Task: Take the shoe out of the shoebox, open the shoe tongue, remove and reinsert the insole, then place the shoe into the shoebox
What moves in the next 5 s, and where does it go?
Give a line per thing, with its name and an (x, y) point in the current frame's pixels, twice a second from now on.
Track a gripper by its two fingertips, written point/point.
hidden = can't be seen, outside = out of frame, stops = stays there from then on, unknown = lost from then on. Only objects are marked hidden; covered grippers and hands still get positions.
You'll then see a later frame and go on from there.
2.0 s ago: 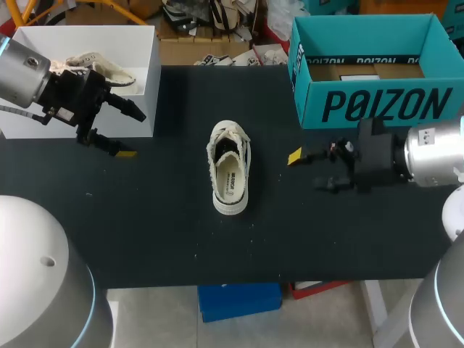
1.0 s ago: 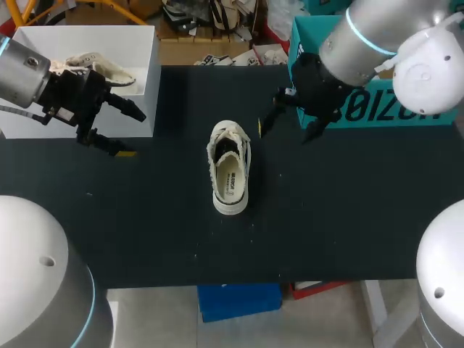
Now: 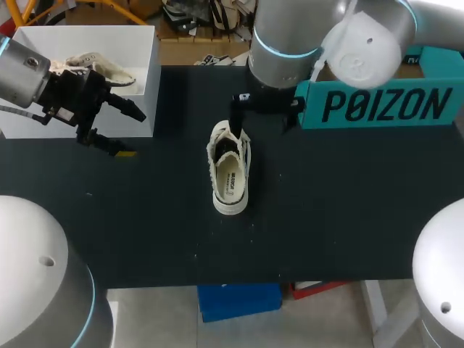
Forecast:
robot's right gripper: (239, 135)/(278, 132) (238, 140)/(276, 135) (238, 144)/(259, 141) (234, 149)/(249, 147) (233, 153)/(248, 151) (240, 153)/(252, 151) (239, 160)/(251, 158) (241, 164)/(252, 161) (242, 165)/(249, 163) (244, 164)/(244, 164) (244, 164)/(244, 164)

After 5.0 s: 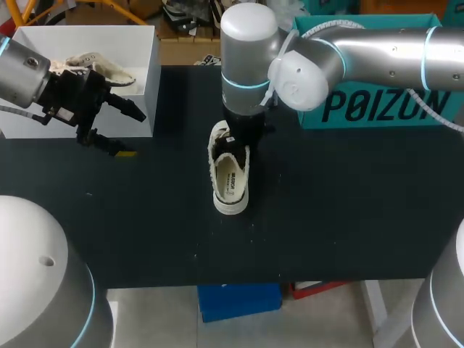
black and cream canvas sneaker: (229, 167) (231, 148) (257, 105) (292, 71) (304, 64) (304, 63) (341, 53) (365, 46) (369, 47) (373, 49) (374, 53)
robot's right gripper: (244, 164)/(244, 164) (242, 137)/(243, 136) (265, 90)/(265, 90) (294, 58)/(294, 57) (303, 50)/(303, 50) (304, 49)/(303, 49) (340, 39)/(340, 39) (363, 32)/(363, 31) (367, 32)/(366, 32) (370, 39)/(370, 39) (374, 39)/(374, 39)

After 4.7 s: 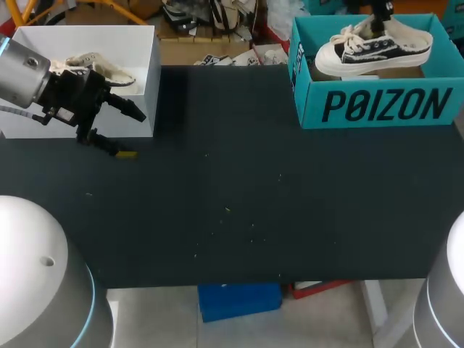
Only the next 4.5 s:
black and cream canvas sneaker: (374, 49) (374, 56) (373, 63) (371, 71) (367, 79) (364, 86) stops
robot's right gripper: (373, 38)/(373, 38) (376, 42)/(375, 42) (373, 54)/(373, 54) (370, 68)/(370, 68) (366, 78)/(366, 78) (367, 84)/(365, 81) (370, 79)/(367, 73) (378, 60)/(376, 56) (358, 48)/(358, 41) (322, 54)/(322, 44)

